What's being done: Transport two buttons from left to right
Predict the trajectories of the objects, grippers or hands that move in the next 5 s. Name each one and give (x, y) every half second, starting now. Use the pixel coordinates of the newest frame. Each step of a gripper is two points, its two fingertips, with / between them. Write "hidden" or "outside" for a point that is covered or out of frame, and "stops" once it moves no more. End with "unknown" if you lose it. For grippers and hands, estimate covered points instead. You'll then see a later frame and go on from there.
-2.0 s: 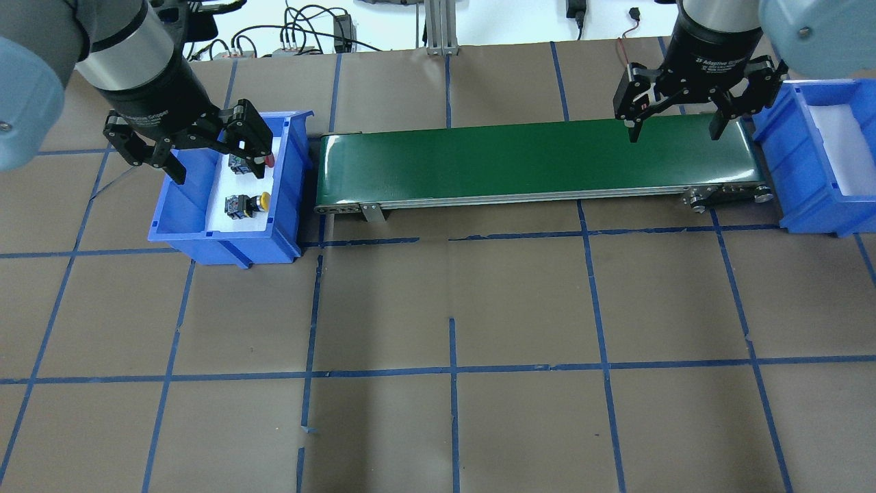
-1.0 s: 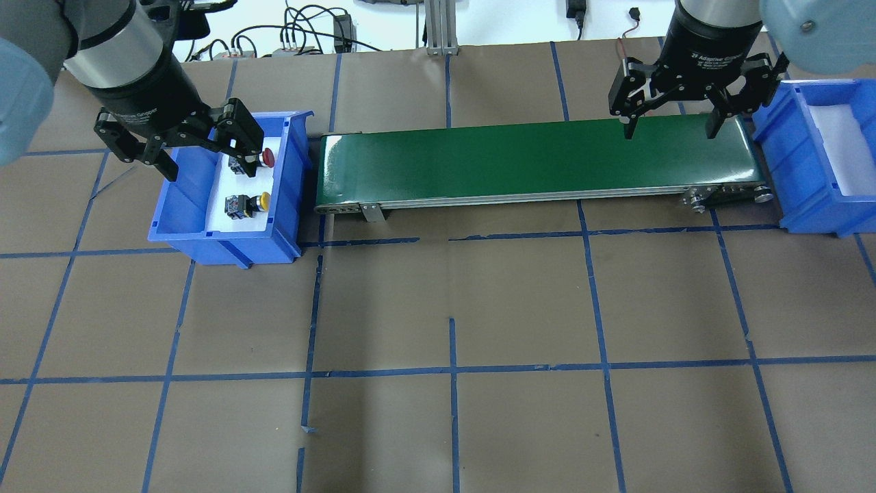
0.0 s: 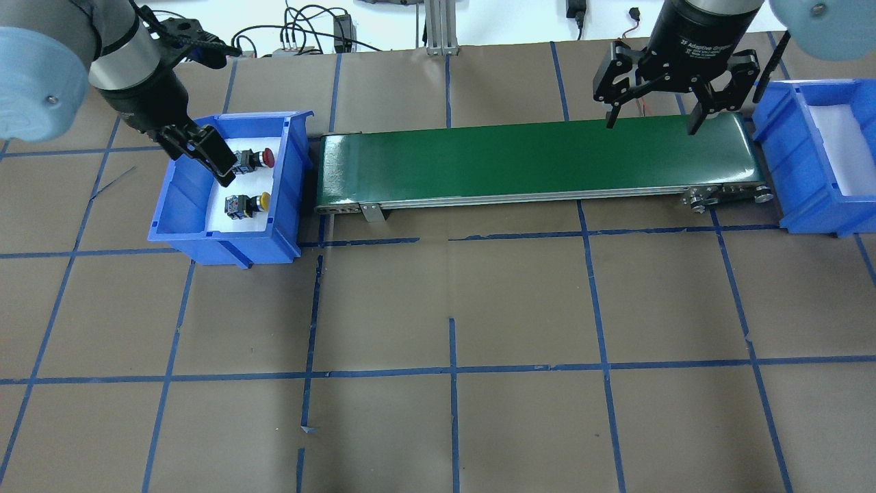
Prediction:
yellow push button: (246, 205) (246, 205) (246, 205) (246, 205) (246, 205) (246, 204) (247, 197) (258, 156) (294, 132) (327, 145) (359, 158)
robot's left gripper: (179, 156)/(227, 179) (192, 151)/(214, 187) (221, 152)/(220, 192) (239, 168)/(230, 206) (242, 184)/(233, 222) (243, 193)/(236, 224) (233, 177)/(230, 195) (214, 138)/(210, 157) (281, 131)/(279, 150) (335, 153)/(334, 169) (347, 156)/(347, 173)
robot's right gripper: (612, 123)/(686, 129) (623, 127)/(699, 130) (594, 130)/(668, 132) (583, 137)/(656, 135) (584, 137)/(658, 135) (583, 136)/(656, 136) (597, 134)/(673, 136) (602, 140)/(679, 141) (608, 142)/(684, 141) (607, 144)/(683, 144) (622, 150)/(698, 149)

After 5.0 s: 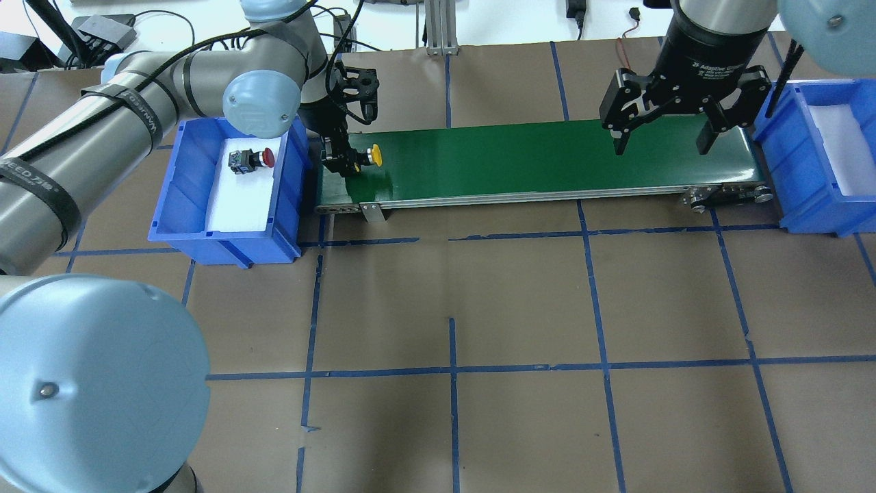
yellow push button: (359, 157) (364, 164) (372, 166) (381, 166) (389, 166) (394, 166) (402, 165) (409, 164) (415, 164) (422, 164) (430, 164)
red push button: (250, 160) (250, 160) (250, 160) (250, 160) (250, 160) (250, 160) (250, 160) (248, 157) (238, 141) (237, 135) (301, 140)
robot's left gripper: (346, 156)/(346, 172) (344, 145)/(345, 177) (294, 126)/(297, 165) (230, 121)/(226, 160) (232, 135)/(226, 172) (242, 140)/(237, 175) (244, 145)/(239, 179) (244, 153)/(242, 170) (228, 135)/(225, 152) (212, 137)/(209, 155) (281, 139)/(280, 157)

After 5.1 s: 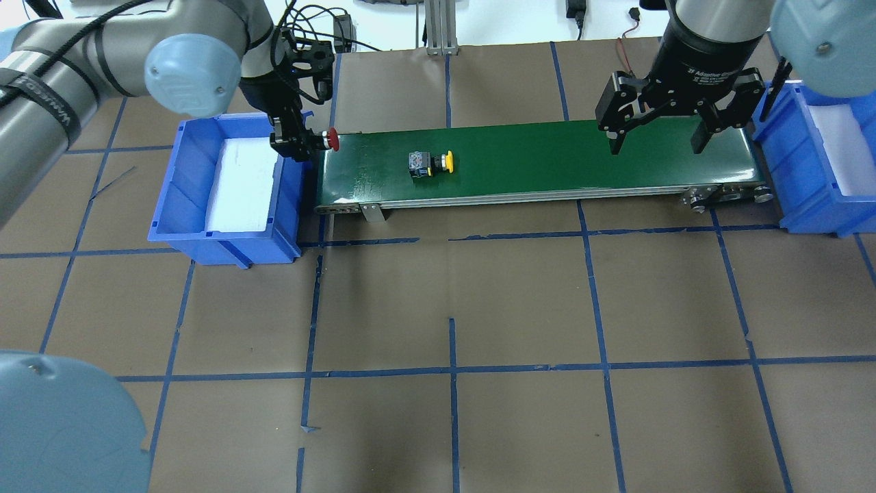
yellow push button: (431, 164) (439, 163) (445, 163) (453, 162) (460, 162) (466, 162) (474, 162) (479, 161) (488, 160) (493, 160) (503, 160)
red push button: (315, 141) (340, 145) (345, 151) (349, 157) (353, 163) (359, 163) (366, 163) (371, 163) (379, 162) (385, 162) (395, 162)
robot's left gripper: (299, 139)/(299, 158) (329, 143)/(329, 161) (334, 149)/(335, 166) (337, 154)/(337, 171) (336, 147)/(337, 177) (318, 119)/(321, 163) (279, 140)/(285, 192) (250, 163)/(285, 209) (222, 174)/(282, 198) (214, 177)/(283, 187) (211, 180)/(283, 184)

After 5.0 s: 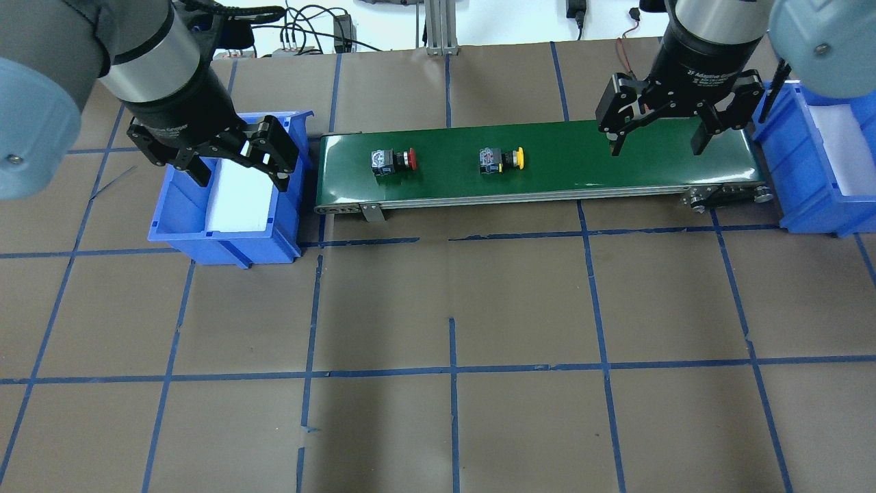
yellow push button: (502, 160) (508, 160) (514, 159) (522, 159) (529, 159) (536, 158) (543, 157) (550, 157) (557, 157) (565, 156) (573, 156)
red push button: (394, 162) (400, 161) (406, 160) (414, 160) (421, 160) (428, 160) (435, 159) (442, 159) (449, 159) (457, 159) (464, 157)
robot's right gripper: (617, 150)/(692, 150) (617, 151)/(692, 150) (617, 150)/(692, 150) (616, 151)/(691, 150) (616, 151)/(691, 151) (615, 150)/(690, 150) (616, 139)/(691, 146) (598, 140)/(670, 151) (585, 139)/(648, 157) (583, 120)/(632, 151) (585, 120)/(621, 155)

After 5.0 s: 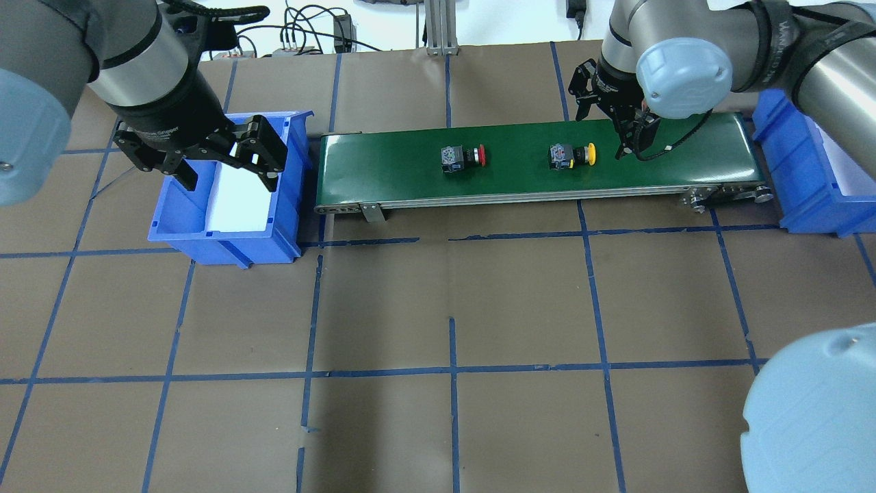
yellow push button: (572, 156) (578, 155) (585, 155) (591, 154) (597, 153) (600, 147) (611, 136) (666, 116) (741, 107) (791, 117) (841, 127)
red push button: (464, 157) (470, 157) (477, 157) (483, 157) (489, 156) (497, 156) (506, 155) (514, 154) (521, 153) (528, 153) (536, 153)
robot's right gripper: (586, 120)/(622, 155) (576, 122)/(606, 158) (573, 132)/(601, 167) (574, 135)/(601, 170) (579, 143)/(598, 168) (583, 145)/(595, 161) (588, 139)/(600, 154) (640, 120)/(656, 135) (730, 111)/(753, 124) (830, 112)/(859, 120) (859, 122)/outside

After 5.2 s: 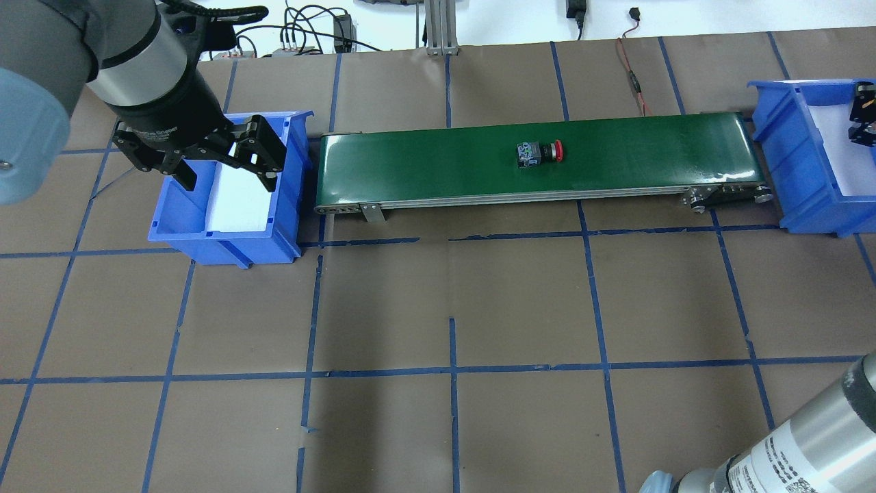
yellow push button: (865, 131) (838, 145) (827, 136) (825, 133) (825, 133) (825, 133) (825, 133) hidden hidden hidden (825, 133)
red push button: (539, 153) (547, 152) (554, 152) (562, 151) (571, 151) (578, 151) (584, 151) (593, 149) (601, 148) (606, 143) (612, 129)
robot's right gripper: (859, 132)/outside (845, 131)/outside (844, 112)/outside (776, 78)/(837, 96) (662, 81)/(711, 109) (617, 109)/(652, 143) (596, 117)/(621, 153) (596, 125)/(619, 159) (606, 134)/(622, 159) (612, 138)/(620, 151) (626, 116)/(635, 130)

